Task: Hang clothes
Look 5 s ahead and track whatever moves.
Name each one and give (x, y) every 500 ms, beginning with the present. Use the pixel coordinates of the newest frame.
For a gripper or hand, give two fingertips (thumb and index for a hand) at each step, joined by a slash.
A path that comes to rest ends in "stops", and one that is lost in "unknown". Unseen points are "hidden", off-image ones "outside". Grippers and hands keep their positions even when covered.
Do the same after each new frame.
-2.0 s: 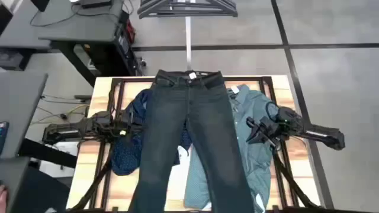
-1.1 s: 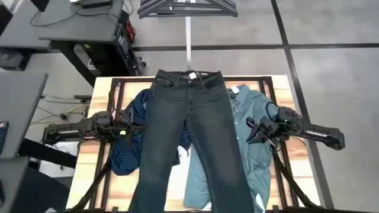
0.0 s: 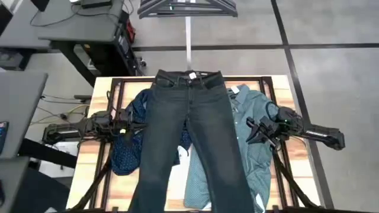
left gripper: (147, 126)/(147, 124) (145, 114)/(144, 112) (151, 91)/(151, 89) (153, 77)/(152, 74) (152, 64)/(149, 60) (147, 45)/(143, 41) (146, 39)/(141, 34) (151, 37)/(147, 33) (154, 30)/(149, 26) (150, 22)/(145, 18) (148, 18)/(142, 13)
right gripper: (248, 143)/(246, 141) (248, 143)/(246, 141) (248, 143)/(246, 141) (248, 143)/(246, 141) (248, 143)/(246, 141) (247, 142)/(245, 139) (245, 140)/(244, 137) (247, 114)/(247, 111) (249, 59)/(252, 56) (242, 21)/(245, 18) (242, 12)/(245, 9)

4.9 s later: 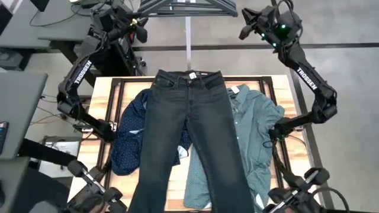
gray clothes hanger: (188, 7) (190, 7) (192, 9) (192, 8) (192, 9) (191, 9) (194, 11) (208, 9) (220, 15) (216, 44) (231, 99)
gray clothes hanger: (188, 5) (190, 5) (191, 6) (191, 7) (191, 7) (191, 7) (192, 7) (200, 9) (200, 9) (187, 6) (186, 9)
gray clothes hanger: (188, 4) (188, 4) (189, 4) (189, 4) (189, 4) (189, 4) (192, 5) (200, 7) (200, 7) (187, 4) (187, 7)
left gripper: (148, 19)/(142, 14) (148, 16)/(141, 11) (154, 14)/(145, 9) (155, 14)/(146, 8) (155, 14)/(146, 8) (155, 14)/(146, 8) (155, 14)/(146, 7) (153, 13)/(146, 6) (149, 15)/(142, 8) (151, 34)/(144, 26) (164, 78)/(165, 65)
right gripper: (242, 11)/(245, 8) (245, 13)/(248, 10) (245, 15)/(248, 12) (238, 20)/(241, 16) (232, 22)/(237, 17) (226, 24)/(233, 18) (221, 28)/(228, 23) (229, 24)/(231, 21) (243, 30)/(245, 27) (254, 57)/(255, 54) (261, 92)/(261, 89)
hand on the left: (107, 204)/(98, 196) (114, 189)/(104, 179) (119, 183)/(108, 170) (120, 182)/(108, 169) (120, 182)/(108, 169) (120, 182)/(108, 169) (120, 183)/(107, 170) (114, 191)/(102, 179) (104, 209)/(94, 201) outside outside
hand on the right: (285, 209)/(296, 199) (287, 206)/(297, 196) (287, 203)/(297, 194) (283, 201)/(291, 190) (277, 198)/(285, 186) (270, 197)/(278, 185) (264, 205)/(273, 192) (270, 206)/(278, 195) outside outside outside

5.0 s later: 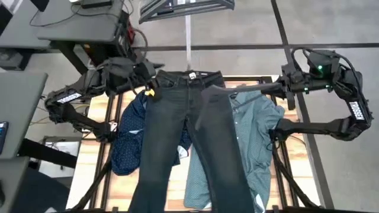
gray clothes hanger: (231, 99) (227, 136) (230, 139) (232, 141) (231, 138) stops
left gripper: (164, 78)/(165, 65) (169, 96)/(171, 85) (170, 97)/(172, 86) (171, 95)/(173, 83) (169, 76)/(169, 64) (161, 33)/(155, 27) (151, 12)/(143, 7) (150, 10)/(143, 5) stops
right gripper: (261, 92)/(261, 89) (253, 120)/(252, 117) (249, 116)/(246, 113) (245, 107)/(241, 103) (245, 76)/(242, 68) (232, 32)/(239, 26) (231, 20)/(239, 14) (229, 21)/(237, 15) (227, 23)/(235, 16) (227, 24)/(235, 16) (222, 24)/(230, 17)
hand on the left: outside outside outside outside outside outside (118, 189)/(107, 179) (119, 182)/(108, 172) (120, 177)/(109, 167) stops
hand on the right: outside outside outside outside outside outside (271, 201)/(280, 188) (267, 199)/(277, 187) (265, 198)/(275, 186) (265, 198)/(275, 186) (257, 198)/(267, 186)

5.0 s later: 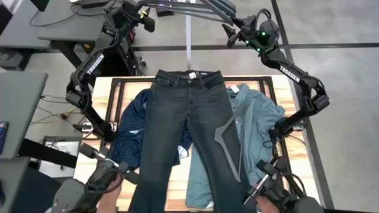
gray clothes hanger: (191, 9) (195, 11) (207, 9) (207, 16) (216, 77) (221, 131) (217, 135) (220, 139) stops
gray clothes hanger: (189, 6) (189, 6) (205, 6) (199, 7) (188, 6) (185, 6) (187, 5) stops
left gripper: (150, 8)/(142, 4) (150, 8)/(142, 4) (153, 10)/(146, 5) (155, 17)/(147, 11) (165, 54)/(161, 48) (173, 94)/(171, 86) (176, 102)/(174, 93) (172, 75)/(168, 65) (159, 36)/(154, 30) (150, 11)/(144, 7) (149, 8)/(142, 4)
right gripper: (222, 24)/(230, 17) (220, 27)/(224, 23) (226, 25)/(229, 23) (239, 37)/(241, 34) (252, 81)/(253, 78) (260, 117)/(259, 115) (254, 115)/(249, 111) (245, 85)/(241, 78) (235, 46)/(238, 39) (230, 18)/(237, 12) (231, 11)/(238, 6)
hand on the left: (120, 177)/(109, 167) (120, 177)/(109, 167) (123, 185)/(111, 173) (113, 209)/(102, 200) outside outside outside outside outside (121, 180)/(110, 169) (120, 171)/(110, 161)
hand on the right: (257, 198)/(267, 186) (256, 202)/(266, 189) (268, 207)/(277, 196) outside outside outside outside outside outside (271, 198)/(280, 186) (267, 184)/(277, 174)

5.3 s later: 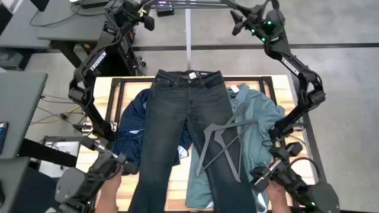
gray clothes hanger: (189, 4) (189, 5) (191, 6) (196, 7) (208, 7) (215, 7) (224, 11) (233, 51) (231, 94) (227, 115) (225, 128)
left gripper: (150, 7)/(143, 3) (148, 6)/(141, 2) (148, 6)/(141, 2) (149, 6)/(142, 3) (151, 8)/(144, 4) (155, 11)/(148, 6) (153, 16)/(146, 10) (163, 44)/(157, 36) (177, 82)/(173, 73) (185, 99)/(183, 90) (187, 102)/(187, 92)
right gripper: (230, 11)/(237, 5) (230, 11)/(238, 5) (225, 14)/(231, 9) (221, 18)/(225, 13) (227, 17)/(230, 14) (241, 14)/(243, 11) (256, 22)/(259, 19) (264, 51)/(265, 48) (262, 82)/(262, 79) (260, 96)/(260, 93) (258, 103)/(259, 98)
hand on the left: (121, 167)/(111, 157) (121, 166)/(110, 157) (121, 166)/(110, 157) (121, 167)/(111, 157) (124, 172)/(113, 162) (124, 187)/(112, 175) (114, 204)/(104, 192) outside outside outside outside
hand on the right: (266, 183)/(277, 173) (263, 182)/(274, 172) (259, 186)/(269, 175) (259, 191)/(267, 178) (269, 195)/(278, 184) (285, 209)/(294, 198) outside outside outside outside outside

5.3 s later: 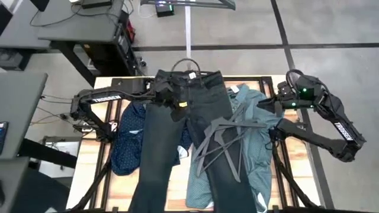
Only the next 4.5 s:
gray clothes hanger: (231, 138) (231, 138) (231, 138) (231, 138) (240, 140) (240, 141) (242, 142) (251, 141) (255, 140) (258, 135)
gray clothes hanger: (220, 139) (220, 139) (220, 139) (220, 139) (234, 139) (236, 140) (238, 140) (249, 136) (252, 134) (251, 119)
gray clothes hanger: (224, 135) (224, 135) (224, 135) (224, 135) (240, 135) (244, 135) (247, 135) (256, 132) (259, 131) (260, 124)
left gripper: (189, 104)/(189, 93) (189, 122)/(192, 112) (184, 128)/(189, 119) (177, 134)/(184, 127) (173, 135)/(181, 130) (170, 136)/(179, 131) stops
right gripper: (257, 106)/(259, 102) (245, 106)/(245, 101) (219, 121)/(219, 115) (198, 144)/(194, 138) (216, 146)/(211, 141) (221, 139)/(215, 135) (222, 144)/(217, 140) (237, 146)/(232, 143) (241, 145)/(237, 143) (243, 141)/(238, 140)

